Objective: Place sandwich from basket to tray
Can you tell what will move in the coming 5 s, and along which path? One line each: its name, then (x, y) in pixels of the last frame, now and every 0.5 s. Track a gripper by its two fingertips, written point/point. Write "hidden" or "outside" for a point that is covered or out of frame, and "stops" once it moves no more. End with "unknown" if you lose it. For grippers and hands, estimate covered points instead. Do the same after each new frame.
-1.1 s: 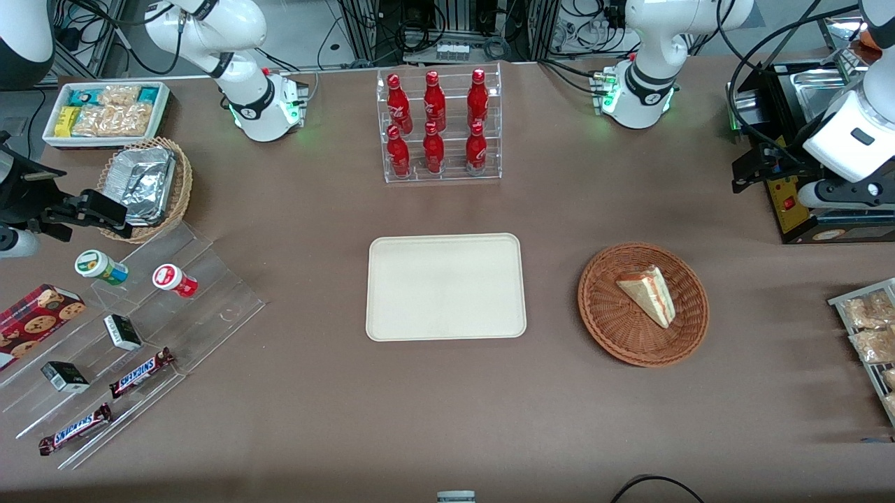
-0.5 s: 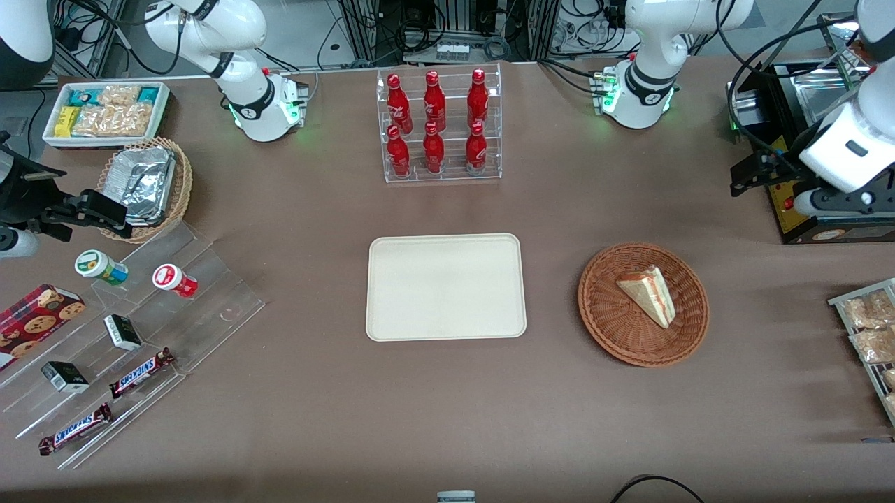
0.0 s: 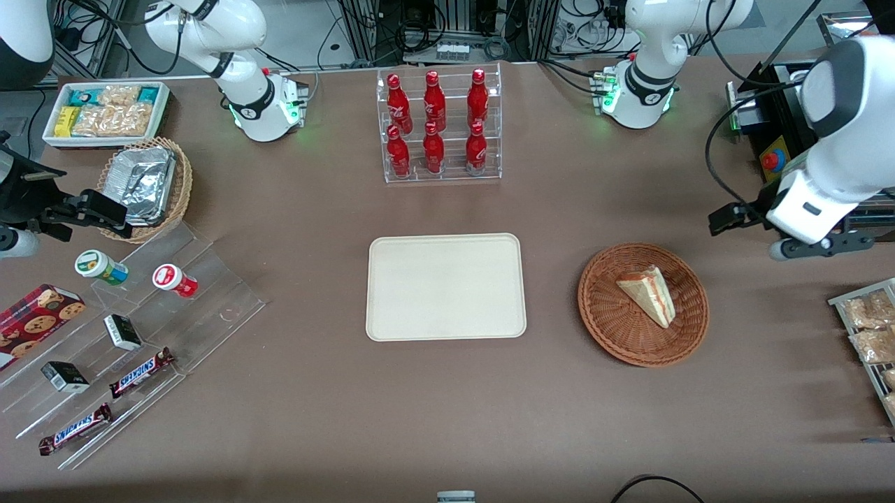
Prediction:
wrapped triangular sandwich: (649, 295) (649, 295) (649, 295) (649, 295) (649, 295) (649, 295) (639, 295) (622, 295) (605, 295) (567, 290) (522, 286)
gripper: (714, 231)/(762, 225) (690, 257)/(730, 242) (663, 275)/(697, 255) (648, 284)/(680, 264) (641, 292)/(671, 271) (641, 293)/(660, 278) (646, 289)/(654, 283) (657, 285)/(662, 281) (624, 278)/(630, 275) (560, 263)/(566, 262) (512, 261)/(518, 260)

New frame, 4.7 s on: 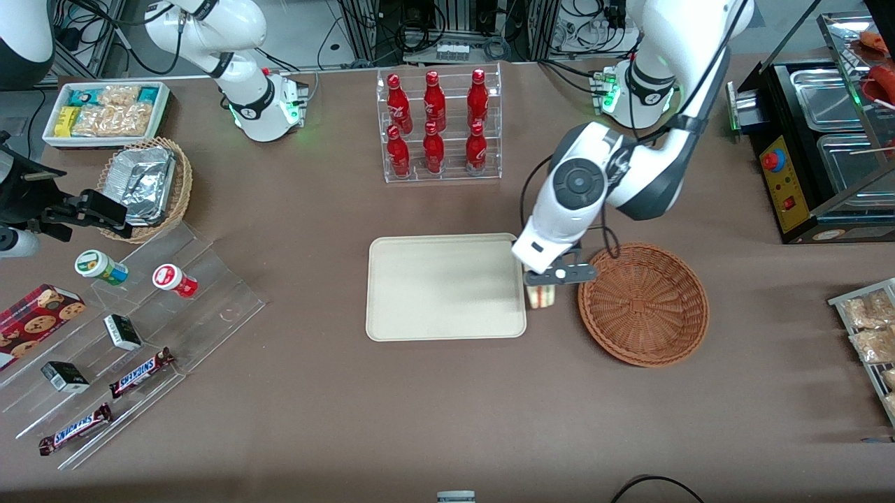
wrapped triangular sandwich: (540, 285) (504, 288) (481, 288) (482, 286) (482, 285) (482, 284) hidden (482, 284) stops
gripper: (535, 259)/(542, 258) (495, 265)/(502, 265) (483, 270)/(489, 271) (484, 270)/(490, 271) (479, 271)/(494, 273) (466, 276)/(504, 278) (469, 289)/(508, 288) (508, 311)/(552, 307) (595, 317)/(643, 307) (677, 295)/(729, 288) (713, 249)/(768, 244)

